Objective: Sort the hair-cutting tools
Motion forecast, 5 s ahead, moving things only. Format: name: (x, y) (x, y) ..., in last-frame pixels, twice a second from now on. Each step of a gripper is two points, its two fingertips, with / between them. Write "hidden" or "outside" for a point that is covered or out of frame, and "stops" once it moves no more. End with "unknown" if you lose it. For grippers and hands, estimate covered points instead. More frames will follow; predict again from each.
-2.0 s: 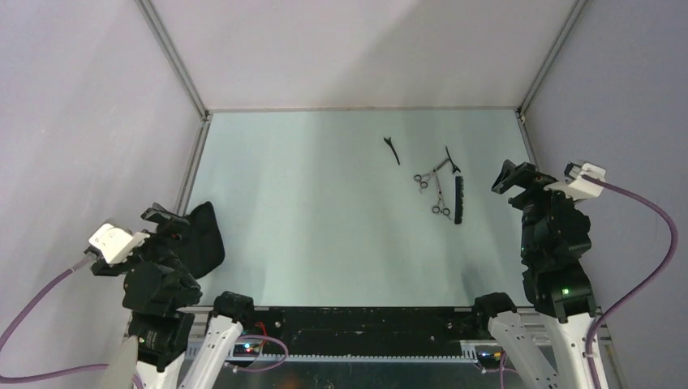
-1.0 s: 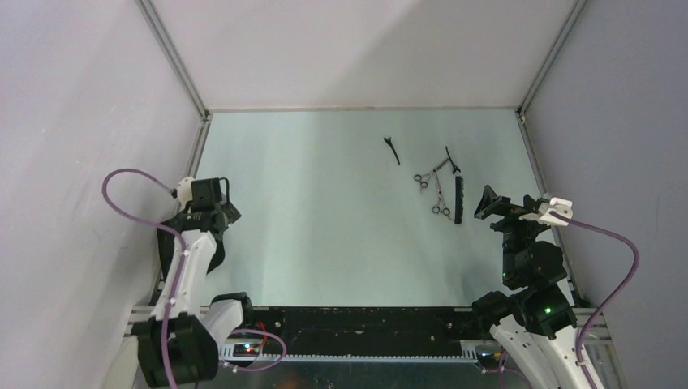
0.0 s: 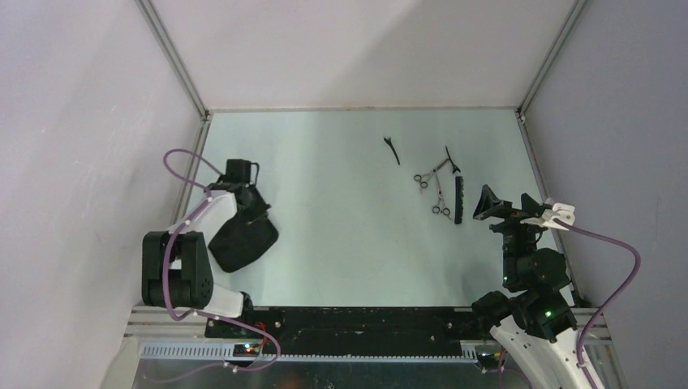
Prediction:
black zip tool case: (243, 236) (307, 210) (330, 196) (329, 199) (329, 203) (327, 214) (326, 225) (326, 232) stops
black hair clip: (451, 161) (451, 161) (451, 161) (451, 161) (451, 161) (451, 161) (451, 161) (451, 160) (450, 156) (444, 148) (379, 157)
robot's left gripper: (266, 217)/(266, 217) (336, 192)/(336, 192) (332, 178)/(348, 165) (283, 195)/(302, 179) (287, 203)/(303, 192) (296, 206)/(296, 206) (289, 232)/(289, 232) (279, 249)/(290, 237) (260, 228)/(281, 210) (260, 203)/(283, 189) (282, 181)/(304, 166)
robot's right gripper: (486, 184)/(522, 192) (481, 187)/(517, 192) (462, 186)/(498, 187) (430, 182)/(462, 181) (424, 193)/(453, 199) (423, 184)/(450, 192) (447, 168)/(462, 175) (449, 165)/(457, 169) (455, 169)/(459, 170) (459, 173)/(459, 173) (392, 169)/(392, 169)

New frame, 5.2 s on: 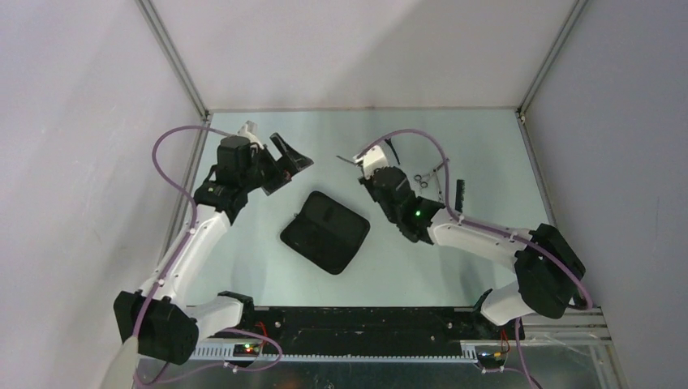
black hair clip: (351, 162) (328, 167) (325, 170) (321, 168) (328, 170) (338, 178) (340, 182) (341, 185) (342, 188) hidden hidden
robot's left gripper: (291, 177)/(311, 161) (308, 170)/(319, 155) (316, 160)/(316, 160) (313, 156)/(313, 156) (327, 155)/(327, 155) (341, 164)/(341, 164) (343, 168)/(343, 168) (342, 168)/(343, 171) (306, 156)/(323, 160) (292, 191)/(311, 187) (297, 202)/(310, 201)
robot's right gripper: (376, 172)/(376, 172) (343, 169)/(343, 169) (341, 171)/(341, 171) (349, 190)/(371, 170) (362, 189)/(374, 180) (354, 196)/(360, 190) (354, 197)/(356, 195) (356, 197)/(356, 197) (361, 220)/(361, 220) (364, 237)/(364, 237) (363, 235)/(363, 235)

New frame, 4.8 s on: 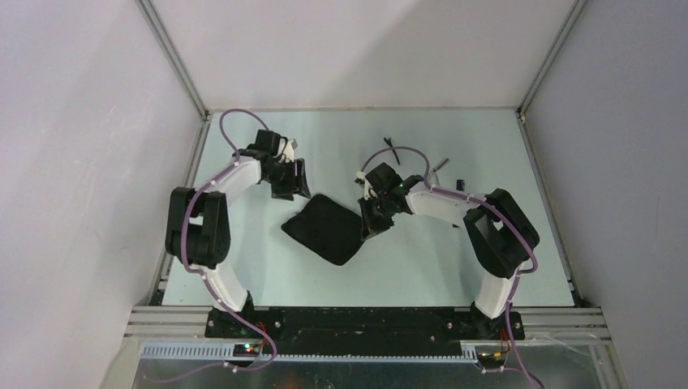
robot's left gripper: (294, 198)/(310, 196) (303, 209)/(308, 209) (305, 209)/(306, 209) (306, 209)/(306, 209) (307, 210)/(307, 210) (307, 210)/(307, 210) (308, 210)/(308, 210) (307, 210)/(307, 210) (292, 211)/(309, 211) (266, 196)/(296, 195) (264, 209)/(293, 205)
robot's right gripper: (364, 237)/(364, 237) (362, 232)/(362, 232) (361, 240)/(361, 240) (357, 232)/(357, 232) (354, 226)/(354, 226) (357, 221)/(357, 221) (354, 214)/(354, 214) (352, 216)/(357, 208) (367, 177)/(383, 167) (396, 163)/(411, 160) (394, 160)/(403, 159)

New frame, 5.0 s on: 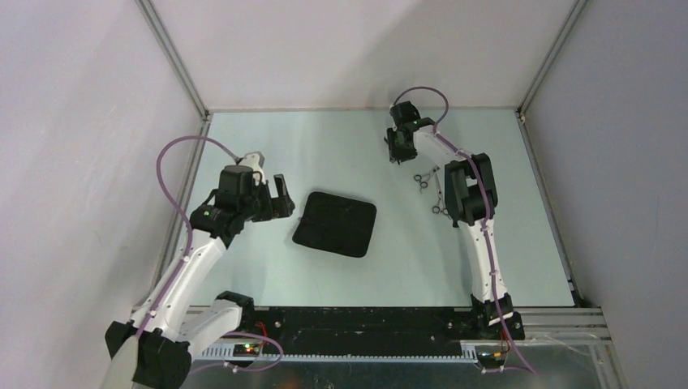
black hair clip: (392, 149) (394, 158) (383, 168) (363, 161) (352, 145) (346, 144) (339, 150) (324, 165) (336, 194) (352, 201) (354, 201)
robot's left gripper: (264, 209)/(293, 205) (279, 203)/(305, 197) (317, 189)/(338, 182) (332, 168)/(348, 165) (344, 153)/(352, 154) (352, 147)/(353, 148) (348, 148)/(348, 148) (321, 180)/(321, 180) (326, 197)/(326, 197) (330, 201)/(330, 201) (330, 203)/(330, 203)
robot's right gripper: (394, 160)/(402, 160) (400, 168)/(400, 168) (388, 179)/(388, 179) (366, 179)/(366, 179) (353, 161)/(353, 161) (348, 161)/(348, 161) (354, 164)/(358, 162) (363, 183)/(374, 165) (363, 197)/(366, 178) (354, 204)/(354, 191) (351, 204)/(351, 196)

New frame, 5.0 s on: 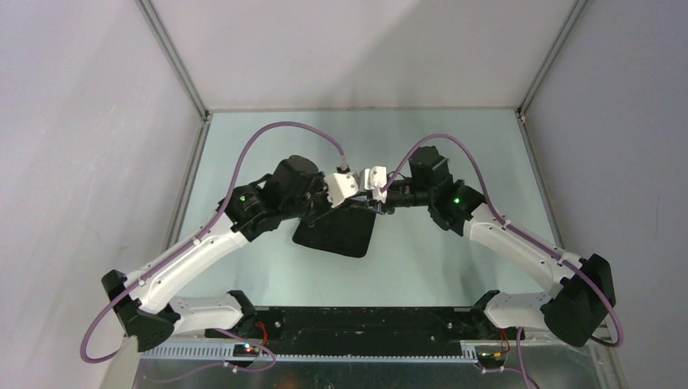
black hair clip: (354, 201) (353, 201) (357, 208) (357, 211) (355, 211) (353, 212) (348, 211) (340, 211) stops
robot's left gripper: (330, 203)/(330, 203) (326, 195)/(332, 208) (290, 176)/(314, 189) (297, 192)/(313, 194) (301, 206)/(313, 206) (306, 210)/(308, 210) (308, 210)/(308, 210) (309, 211)/(309, 211) stops
robot's right gripper: (351, 204)/(351, 196) (352, 201)/(352, 201) (370, 213)/(370, 213) (374, 217)/(374, 217) (372, 217)/(372, 217) (370, 221)/(370, 221) (365, 220)/(365, 220) (354, 219)/(354, 219) (348, 219)/(348, 219) (346, 223)/(348, 217) (360, 215)/(369, 203)

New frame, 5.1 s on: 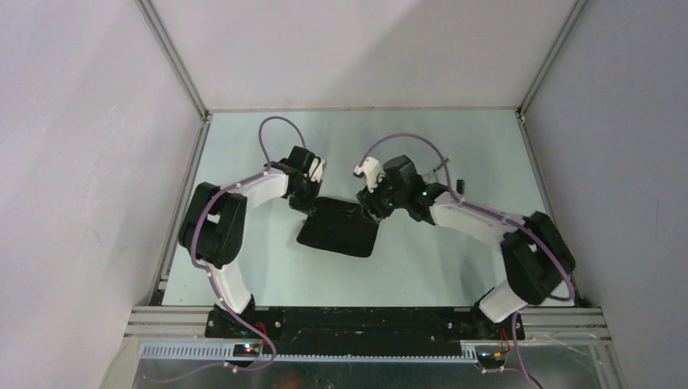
silver scissors: (440, 198) (440, 198) (440, 198) (440, 198) (440, 198) (435, 204) (418, 231) (414, 235) (406, 240) (394, 252) (388, 259)
robot's left gripper: (313, 214)/(313, 214) (302, 220)/(316, 222) (254, 187)/(287, 186) (221, 202)/(255, 194) (224, 203)/(258, 196) (226, 203)/(260, 196) (239, 203)/(271, 198) (283, 220)/(305, 217) (308, 235)/(317, 235) (303, 255)/(309, 255) (303, 256)/(308, 255)
robot's right gripper: (363, 213)/(372, 201) (407, 184)/(428, 180) (426, 188)/(453, 190) (432, 197)/(450, 201) (436, 191)/(446, 193) (437, 197)/(439, 198) (416, 226)/(418, 226) (412, 222)/(414, 222) (398, 229)/(400, 228) (385, 245)/(386, 244) (381, 259)/(381, 257)

